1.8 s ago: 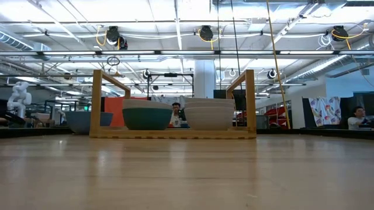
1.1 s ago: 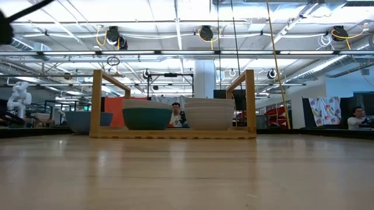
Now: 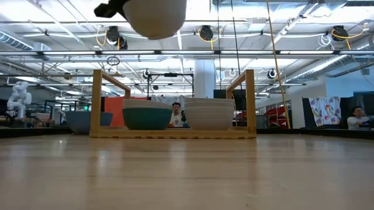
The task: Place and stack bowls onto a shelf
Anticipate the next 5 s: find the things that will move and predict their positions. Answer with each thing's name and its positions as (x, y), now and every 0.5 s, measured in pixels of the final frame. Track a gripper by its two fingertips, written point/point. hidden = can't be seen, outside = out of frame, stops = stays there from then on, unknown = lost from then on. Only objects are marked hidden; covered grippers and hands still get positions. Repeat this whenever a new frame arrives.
white bowl: (155, 15) (154, 47) (152, 79) (148, 91) (142, 94) (139, 104) (143, 105) stops
left gripper: (126, 12)/(130, 9) (129, 43)/(132, 41) (132, 75)/(135, 74) (131, 86)/(134, 86) (133, 90)/(135, 90) (138, 100)/(140, 100) (140, 101)/(143, 101) (140, 101)/(143, 100) (145, 93)/(147, 93) (152, 85)/(154, 86) (150, 90)/(152, 90)

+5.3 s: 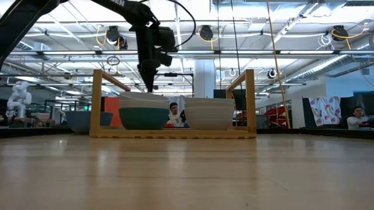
left gripper: (149, 92)/(151, 92) (147, 54)/(150, 53) (146, 15)/(148, 15) outside outside outside outside outside outside outside outside

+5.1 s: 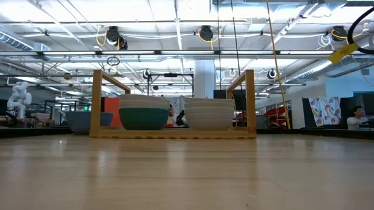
teal bowl: hidden hidden (301, 26) (227, 12) (196, 32) (203, 75) (211, 92) (210, 99) (210, 101) (211, 103) (211, 106)
right gripper: outside outside outside (204, 10)/(206, 7) (200, 36)/(202, 33) (206, 73)/(208, 71) (212, 91)/(215, 89) (213, 97)/(216, 96) (208, 92)/(211, 91) (203, 87)/(206, 86) (199, 82)/(201, 80)

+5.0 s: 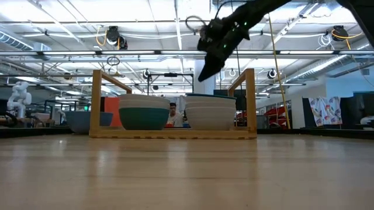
blue bowl: (89, 122) (89, 122) (89, 122) (89, 122) (89, 122) (89, 122) (89, 122) (89, 122) (90, 122) (94, 122) (101, 118)
left gripper: outside outside outside (101, 21)/(106, 20) (89, 51)/(97, 51) (83, 74)/(92, 74) (77, 87)/(86, 87) (75, 105)/(83, 104) (72, 119)/(81, 117) (74, 119)/(81, 117) (78, 117)/(81, 115)

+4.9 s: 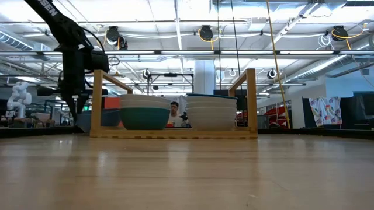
white bowl: (146, 107) (152, 107) (153, 107) (154, 107) (155, 107) (155, 107) (155, 107) (154, 107) stops
teal bowl: (212, 106) (218, 106) (219, 106) (221, 106) (222, 106) (222, 106) (222, 106) (220, 105) stops
blue bowl: (99, 121) (109, 104) (123, 87) (137, 70) (150, 53) (151, 67) (151, 82) (153, 96) (154, 100) (153, 98) (151, 97)
wooden shelf: (174, 104) (181, 104) (182, 104) (184, 103) (185, 103) (185, 103) (185, 103) (182, 103) stops
green bowl with nested white bowl: (146, 115) (152, 115) (153, 115) (154, 115) (155, 115) (155, 115) (155, 115) (153, 115) stops
stack of white bowls: (212, 114) (218, 114) (219, 114) (221, 114) (222, 114) (222, 114) (222, 114) (220, 114) stops
left gripper: (76, 121)/(78, 118) (87, 102)/(89, 100) (101, 86)/(104, 84) (116, 70)/(118, 67) (130, 54)/(133, 51) (130, 67)/(133, 65) (131, 80)/(134, 79) (134, 92)/(137, 91) (137, 95)/(141, 94) (141, 82)/(146, 81) (137, 61)/(140, 59)

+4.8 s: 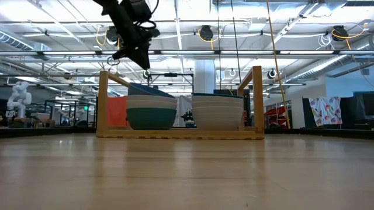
white bowl: (152, 107) (152, 107) (152, 107) (152, 107) (152, 107) (152, 107) (155, 107) (159, 107) (162, 105) (165, 102) (164, 108)
teal bowl: (217, 105) (217, 105) (217, 105) (217, 105) (217, 105) (217, 105) (220, 105) (222, 106) (224, 104) (226, 101) (227, 107)
blue bowl: (151, 97) (151, 97) (151, 97) (151, 97) (151, 97) (151, 97) (154, 98) (158, 98) (161, 96) (164, 94) (163, 99)
wooden shelf: (180, 103) (180, 103) (180, 103) (180, 103) (180, 103) (180, 103) (184, 103) (189, 104) (193, 102) (196, 99) (195, 105)
green bowl with nested white bowl: (151, 115) (151, 115) (151, 115) (151, 115) (151, 115) (151, 115) (155, 115) (159, 115) (162, 112) (164, 109) (164, 116)
stack of white bowls: (217, 114) (217, 114) (217, 114) (217, 114) (217, 114) (217, 114) (220, 114) (222, 114) (224, 111) (226, 108) (227, 114)
left gripper: (146, 70)/(149, 68) (124, 46)/(127, 45) (105, 37)/(108, 36) (91, 48)/(94, 47) (87, 81)/(91, 81) (96, 101)/(99, 100) (103, 105)/(106, 103) (108, 105)/(111, 104) (114, 100)/(117, 99) (119, 90)/(122, 88) (124, 62)/(127, 60)
right gripper: outside outside (286, 14)/(289, 15) (273, 37)/(278, 39) (261, 55)/(270, 57) (253, 65)/(259, 67) (250, 73)/(255, 75) (248, 81)/(252, 83) (248, 80)/(251, 81) (249, 71)/(252, 72) (256, 49)/(259, 51)

